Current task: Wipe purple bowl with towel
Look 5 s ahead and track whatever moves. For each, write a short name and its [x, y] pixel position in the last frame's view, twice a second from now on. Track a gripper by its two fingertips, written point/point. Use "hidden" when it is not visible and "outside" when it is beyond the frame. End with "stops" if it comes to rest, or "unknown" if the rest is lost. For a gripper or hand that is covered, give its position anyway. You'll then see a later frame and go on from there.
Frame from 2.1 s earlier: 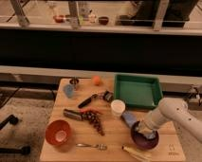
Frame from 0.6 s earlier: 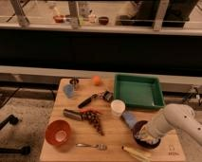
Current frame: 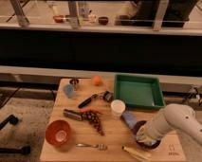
purple bowl: [146, 135] [146, 135] [145, 135] [144, 137] [141, 138] [137, 138] [137, 137] [139, 134] [141, 134] [141, 134] [138, 136]
light blue towel: [147, 140] [147, 141] [145, 141] [142, 140] [138, 138] [134, 135] [138, 133] [140, 132] [142, 135] [141, 139] [137, 142]
robot's right gripper: [139, 138]/[138, 136] [139, 139]/[138, 138] [138, 142]/[137, 140] [135, 141]/[134, 139] [130, 138]/[130, 136] [127, 134]/[127, 133] [131, 130]/[131, 128] [134, 130]/[134, 129] [137, 133]/[137, 132] [135, 138]/[134, 136] [131, 142]/[130, 141]

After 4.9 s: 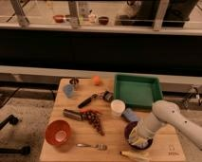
purple bowl: [139, 135] [135, 138] [132, 140] [128, 140] [125, 139] [127, 135] [131, 133] [133, 134] [133, 134] [131, 135] [129, 136]
light blue towel: [139, 142] [133, 142] [129, 141] [124, 138] [124, 134] [128, 133] [132, 133] [133, 135] [132, 137] [129, 136] [126, 135]
robot's right gripper: [132, 141]/[131, 140] [126, 143]/[125, 142] [122, 142]/[121, 140] [116, 138]/[115, 136] [117, 133]/[116, 132] [122, 132]/[121, 130] [127, 132]/[126, 131] [128, 135]/[128, 134] [125, 136]/[125, 135] [122, 136]/[121, 135] [118, 135]/[118, 133]

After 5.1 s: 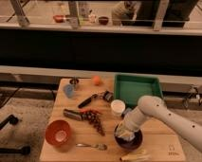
purple bowl: [128, 136] [128, 136] [129, 134] [132, 133] [133, 133] [133, 133] [133, 133] [132, 134] [130, 136] stops
light blue towel: [125, 135] [127, 133] [130, 132] [135, 133] [135, 135] [135, 137] [134, 139] [132, 140] [128, 140] [132, 136] [138, 131]
robot's right gripper: [118, 134]/[118, 133] [119, 132]/[118, 131] [124, 130]/[123, 129] [129, 131]/[129, 130] [130, 134]/[129, 132] [130, 138]/[129, 136] [128, 140]/[128, 138] [125, 141]/[125, 140] [121, 141]/[121, 139] [121, 137]/[121, 135] [129, 127]/[129, 126]

